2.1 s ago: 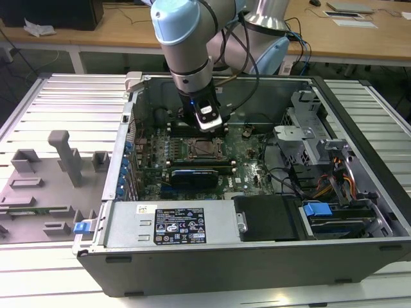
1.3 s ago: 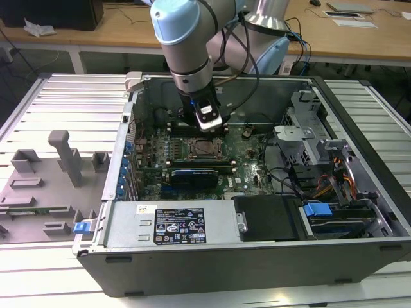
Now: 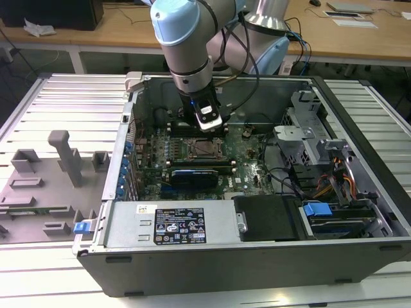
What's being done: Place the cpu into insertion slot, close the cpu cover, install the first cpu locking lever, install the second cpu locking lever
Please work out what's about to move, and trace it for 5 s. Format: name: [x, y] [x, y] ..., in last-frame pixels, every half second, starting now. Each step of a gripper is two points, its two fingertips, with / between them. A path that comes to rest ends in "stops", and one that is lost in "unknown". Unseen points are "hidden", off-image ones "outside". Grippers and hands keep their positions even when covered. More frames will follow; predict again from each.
gripper: [210, 136]/[210, 136] [210, 134]/[210, 134] [211, 130]/[211, 130] [211, 128]/[211, 128] [211, 130]/[211, 130] [206, 132]/[205, 132] [204, 132]/[203, 132] [204, 135]/[203, 135] [204, 139]/[204, 139] [204, 142]/[204, 142] [204, 143]/[204, 143]

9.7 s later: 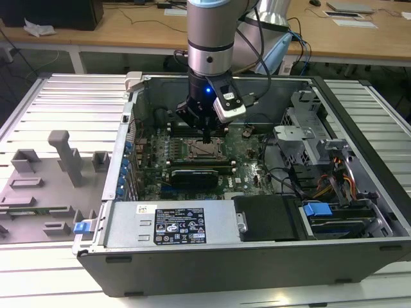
gripper: [207, 141]/[207, 141] [207, 145]/[207, 145] [207, 148]/[207, 148] [206, 149]/[205, 149] [202, 150]/[202, 150] [199, 150]/[199, 150] [197, 152]/[197, 152] [196, 153]/[196, 153] [195, 152]/[195, 152] stops

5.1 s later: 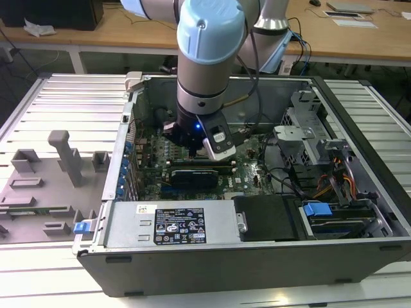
gripper: [193, 154]/[192, 154] [191, 155]/[191, 155] [190, 156]/[190, 156] [188, 157]/[188, 157] stops

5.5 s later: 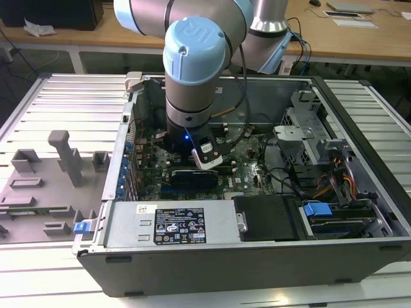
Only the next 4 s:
gripper: [185, 159]/[185, 159] [185, 158]/[185, 158] [185, 160]/[185, 160] [185, 154]/[185, 154] [194, 153]/[194, 153] [205, 153]/[204, 153] [205, 152]/[205, 152] [204, 145]/[204, 145] [205, 138]/[204, 138]

